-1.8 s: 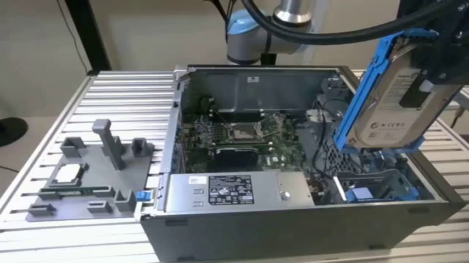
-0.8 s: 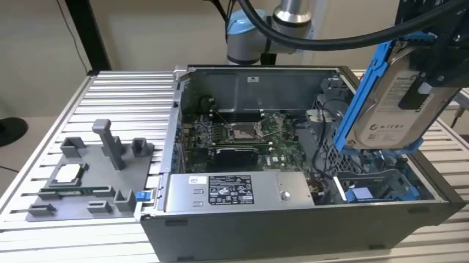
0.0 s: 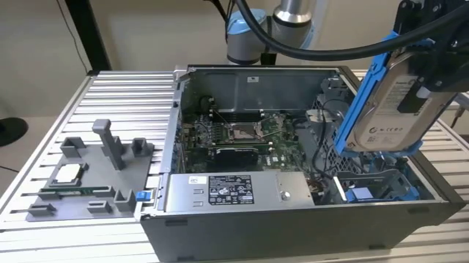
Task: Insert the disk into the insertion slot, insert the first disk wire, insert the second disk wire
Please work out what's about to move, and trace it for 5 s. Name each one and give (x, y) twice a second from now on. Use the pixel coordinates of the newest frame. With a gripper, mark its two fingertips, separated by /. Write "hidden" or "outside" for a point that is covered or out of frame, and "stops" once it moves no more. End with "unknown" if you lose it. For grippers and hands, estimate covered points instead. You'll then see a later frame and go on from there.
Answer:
hard disk in blue caddy: (397, 102) (398, 103) (399, 104) (399, 105) (400, 105) (400, 106) (399, 108) (397, 112) (394, 115) stops
gripper: (399, 103)/(399, 103) (401, 105)/(401, 105) (402, 106)/(402, 106) (402, 107)/(402, 107) (402, 107)/(402, 107) (402, 107)/(402, 107) (401, 109)/(401, 109) (398, 114)/(398, 114) (396, 117)/(396, 117) (394, 120)/(394, 120) (393, 121)/(393, 121)

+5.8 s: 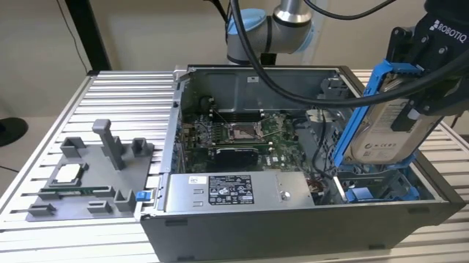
hard disk in blue caddy: (392, 120) (392, 122) (394, 125) (396, 128) (398, 132) (397, 136) (396, 140) (395, 143) (394, 146) (393, 148) (392, 150)
gripper: (393, 122)/(393, 122) (392, 124)/(392, 124) (394, 126)/(394, 126) (398, 129)/(398, 129) (400, 133)/(400, 133) (399, 137)/(399, 137) (398, 141)/(398, 141) (397, 144)/(397, 144) (397, 146)/(397, 146) (395, 147)/(395, 147) (394, 148)/(394, 148)

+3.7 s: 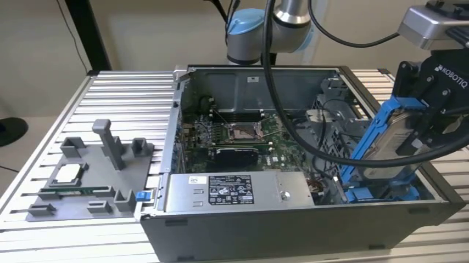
hard disk in blue caddy: (395, 145) (394, 147) (393, 148) (392, 150) (391, 152) (390, 155) (389, 158) (386, 162) (384, 164) (382, 168) (373, 181)
gripper: (398, 144)/(398, 144) (396, 146)/(396, 146) (394, 148)/(394, 148) (394, 149)/(394, 149) (393, 150)/(393, 150) (392, 153)/(392, 153) (389, 156)/(389, 156) (387, 159)/(387, 159) (384, 162)/(384, 162) (384, 162)/(384, 162) (375, 136)/(406, 181)

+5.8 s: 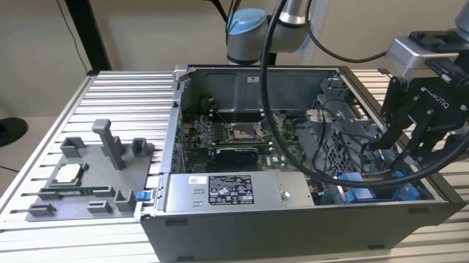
gripper: (379, 130)/(411, 175) (382, 124)/(416, 170) (380, 120)/(414, 163) (378, 117)/(410, 158) (374, 116)/(405, 157) (368, 117)/(397, 158) (366, 118)/(394, 159) (366, 120)/(394, 160) stops

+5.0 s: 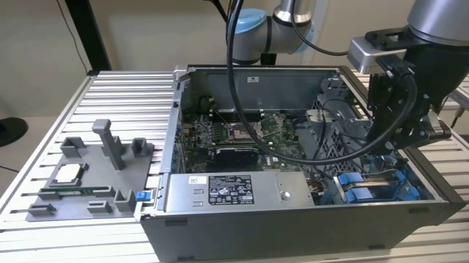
gripper: (368, 121)/(396, 163) (365, 121)/(393, 163) (364, 121)/(391, 164) (364, 121)/(392, 164) (363, 121)/(393, 163) (363, 120)/(394, 162) (365, 120)/(397, 162) (364, 120)/(396, 162) (375, 144)/(375, 144) stops

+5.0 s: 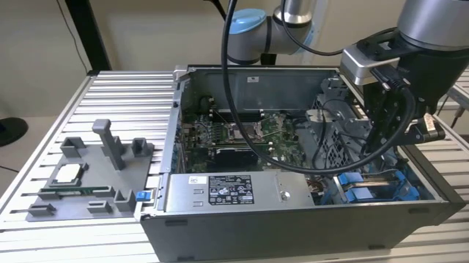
gripper: (375, 144)/(375, 144) (375, 145)/(375, 145) (379, 151)/(379, 151) (385, 160)/(385, 160) (391, 167)/(391, 167) (393, 170)/(393, 170) (393, 170)/(393, 170) (390, 164)/(390, 164) (390, 166)/(390, 166) (392, 168)/(392, 168) (393, 170)/(393, 170)

